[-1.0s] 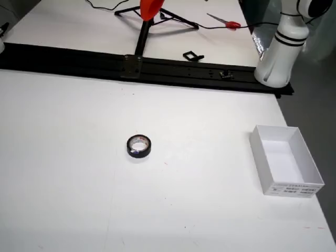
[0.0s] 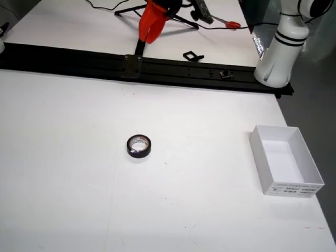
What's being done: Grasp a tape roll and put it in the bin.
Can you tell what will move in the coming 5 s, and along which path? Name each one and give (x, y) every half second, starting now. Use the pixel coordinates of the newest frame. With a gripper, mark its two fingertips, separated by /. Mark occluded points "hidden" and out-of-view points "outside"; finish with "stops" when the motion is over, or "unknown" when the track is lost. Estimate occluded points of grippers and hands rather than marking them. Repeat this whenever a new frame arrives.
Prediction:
black tape roll: (139, 146) (139, 146) (139, 146) (139, 146) (139, 145) (45, 151) (39, 150) stops
gripper: (142, 31)/(154, 36) (129, 92)/(142, 89) (136, 132)/(146, 125) (149, 141)/(158, 132) (147, 140)/(155, 131) (148, 138)/(156, 129) (140, 127)/(149, 120) (87, 111)/(102, 109) (65, 92)/(65, 92) (60, 102)/(60, 102) (54, 113)/(54, 113)

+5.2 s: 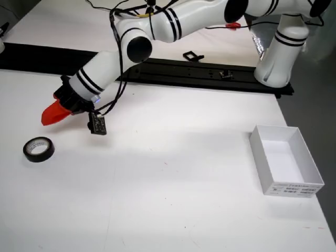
gripper: (53, 115)/(53, 115) (50, 117)/(50, 117) (49, 122)/(49, 122) (53, 125)/(53, 125) (59, 130)/(59, 130) (58, 131)/(58, 131) (55, 129)/(55, 129) (60, 132)/(61, 132) (72, 137)/(72, 137) (66, 129)/(67, 129) (75, 116)/(75, 116)

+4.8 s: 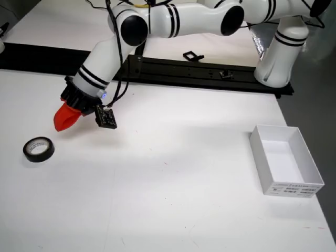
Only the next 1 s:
gripper: (66, 120)/(66, 120) (86, 107)/(86, 107) (119, 90)/(119, 90)

